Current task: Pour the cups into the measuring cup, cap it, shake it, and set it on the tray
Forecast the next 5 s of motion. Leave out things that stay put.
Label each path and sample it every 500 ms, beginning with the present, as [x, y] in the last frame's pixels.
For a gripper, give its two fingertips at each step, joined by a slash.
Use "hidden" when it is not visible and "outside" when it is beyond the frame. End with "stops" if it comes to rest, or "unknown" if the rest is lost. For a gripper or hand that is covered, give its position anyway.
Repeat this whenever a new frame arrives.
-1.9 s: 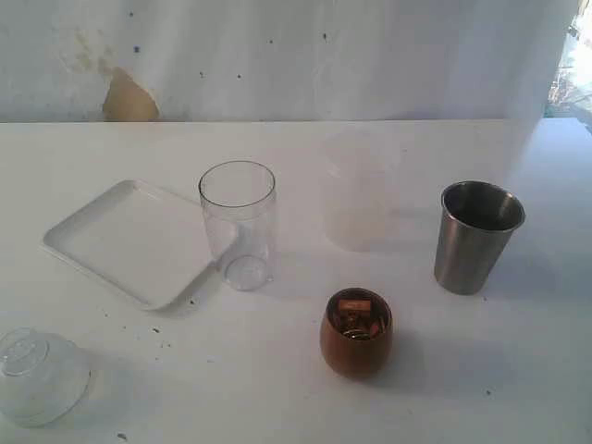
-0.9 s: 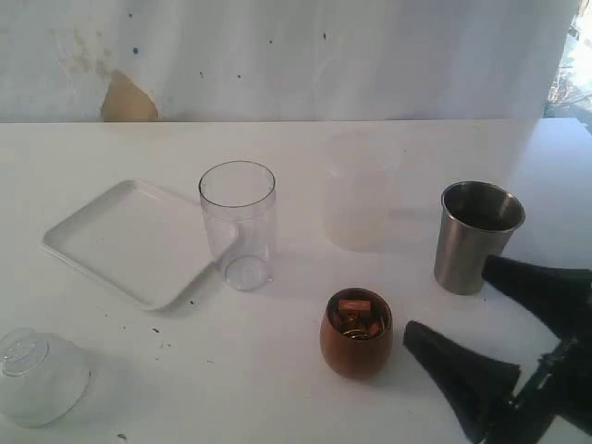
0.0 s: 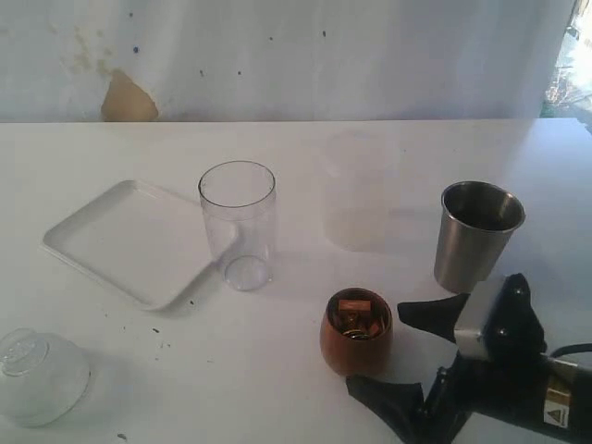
brown wooden cup: [356, 333] [356, 333] [357, 331] [350, 323] [344, 266] [325, 201] [283, 125] [266, 95] [266, 95] [265, 98] [259, 111]
brown and gold pieces: [357, 318] [357, 318] [357, 316] [351, 307] [345, 252] [341, 218] hidden hidden hidden [246, 96] [239, 116]
robot's right gripper: [352, 380]/[400, 311] [331, 359]/[375, 296] [327, 361]/[368, 301] [309, 353]/[349, 290] [317, 340]/[348, 295] [280, 176]/[326, 136] [248, 112]/[292, 72] [251, 130]/[277, 75] [250, 107]/[275, 46] [259, 135]/[273, 72] [255, 151]/[257, 86]

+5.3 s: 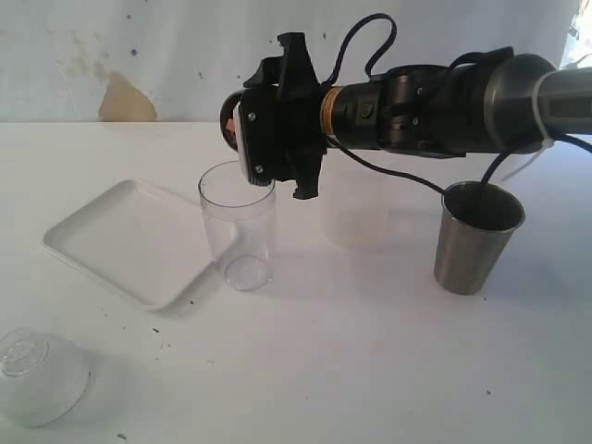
brown wooden cup: [255, 118] [252, 120] [249, 122] [248, 125] [247, 130] [247, 132] [243, 131] [244, 133] [248, 137] [244, 137] [240, 134]
brown and gold pieces: [235, 128] [234, 132] [234, 136] [237, 165] [241, 231] [244, 267] [244, 267] [244, 267] [244, 266] stops
robot's right gripper: [256, 151]/[249, 86] [257, 148]/[239, 85] [257, 144]/[232, 85] [259, 142]/[224, 90] [263, 145]/[224, 97] [265, 144]/[224, 99] [257, 135]/[211, 95] [260, 136]/[209, 104] [267, 135]/[212, 114] [263, 141]/[213, 106] [257, 134]/[206, 99]

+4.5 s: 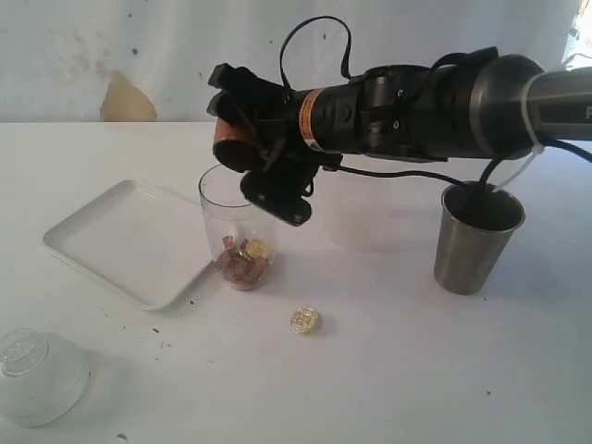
brown wooden cup: [243, 137] [240, 134] [237, 128] [234, 99] [283, 36] [390, 149] [423, 258] [376, 337] [320, 400] stops
robot's right gripper: [262, 141]/[213, 104] [256, 134]/[206, 99] [254, 142]/[212, 94] [234, 149]/[229, 82] [245, 50]/[298, 17] [348, 151]/[403, 134] [362, 254]/[427, 226] [349, 249]/[419, 216] [364, 257]/[410, 242] [361, 272]/[394, 262] [294, 305]/[336, 283]

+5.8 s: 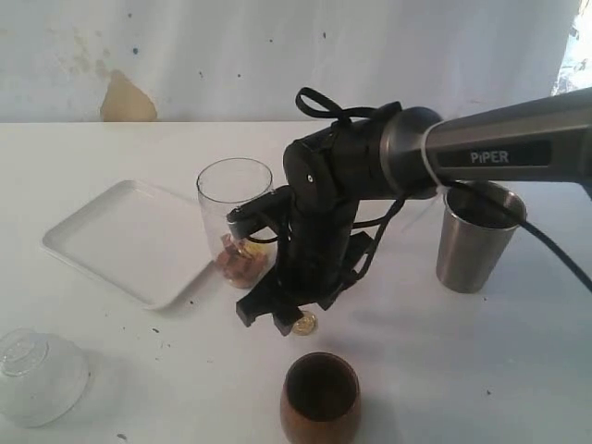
gold coin: [302, 322] [301, 321] [300, 321] [299, 321] [288, 329] [244, 362] [243, 362] hidden [142, 435] hidden hidden
robot's right gripper: [278, 334]/[316, 310] [286, 344]/[323, 320] [300, 334]/[308, 329] [294, 291]/[294, 291] [316, 312]/[316, 312] [243, 394]/[243, 394] [243, 335]/[243, 335] outside [121, 398]/[122, 398] outside [147, 417]/[147, 417]

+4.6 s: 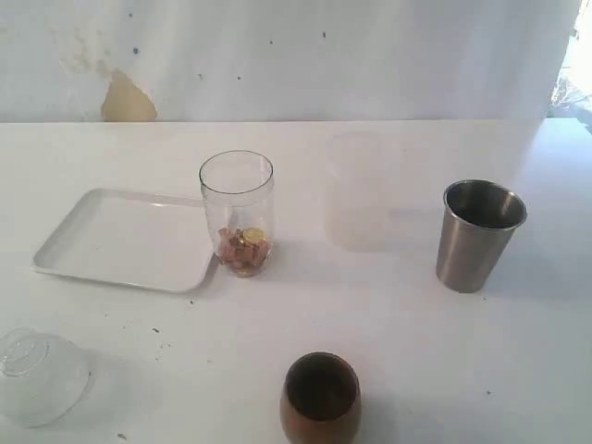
robot's right gripper: outside [170, 427]/[170, 427] outside outside outside outside outside outside outside [19, 440]/[19, 438] [215, 134]/[216, 133]

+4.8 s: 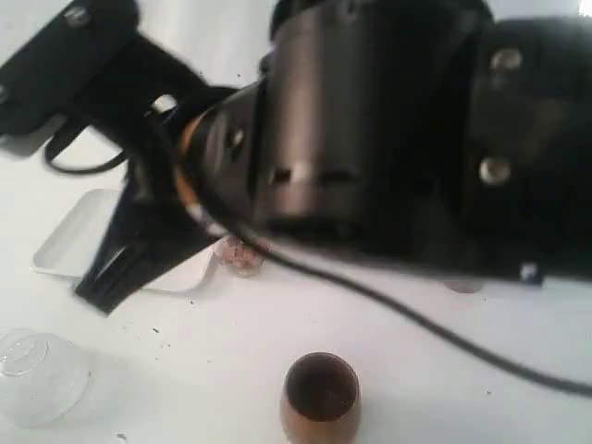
brown wooden cup: [320, 403] [320, 403] [320, 403] [320, 403] [320, 403] [320, 403] [298, 366] [279, 335] [276, 328] stops
robot's right gripper: [152, 189]/[153, 188] [243, 132]/[243, 132] [224, 156]/[224, 156] [209, 174]/[262, 148] [284, 106]/[335, 80] [352, 347]/[392, 314] [329, 393]/[358, 370] [287, 299]/[306, 286] [306, 208]/[348, 181] [416, 171]/[481, 139] [439, 218]/[548, 185]

